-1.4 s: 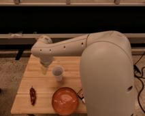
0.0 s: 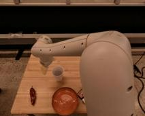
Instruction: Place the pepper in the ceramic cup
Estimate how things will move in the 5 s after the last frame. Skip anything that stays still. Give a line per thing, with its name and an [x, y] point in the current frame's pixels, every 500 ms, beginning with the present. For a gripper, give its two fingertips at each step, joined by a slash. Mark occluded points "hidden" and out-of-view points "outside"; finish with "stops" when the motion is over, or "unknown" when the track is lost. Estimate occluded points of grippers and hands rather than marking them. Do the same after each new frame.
dark red pepper: [33, 96] [33, 96] [33, 96] [33, 96] [33, 96] [33, 96] [33, 95] [35, 93] [36, 88] [40, 77] [48, 67]
robot's right gripper: [44, 74]/[52, 61] [44, 74]/[52, 61] [39, 77]/[47, 63] [25, 90]/[33, 74] [21, 100]/[31, 84] [27, 98]/[38, 85] [28, 99]/[36, 89] [32, 94]/[33, 93] [32, 88]/[33, 87] [35, 75]/[36, 74] [44, 63]/[45, 62]

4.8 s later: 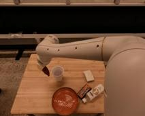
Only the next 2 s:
dark red pepper: [45, 70] [52, 65] [55, 65] [57, 69] [58, 72]
robot's right gripper: [41, 67]/[42, 66] [49, 60]/[49, 59] [50, 65]/[56, 58] [50, 69]/[59, 58] [51, 69]/[59, 57]

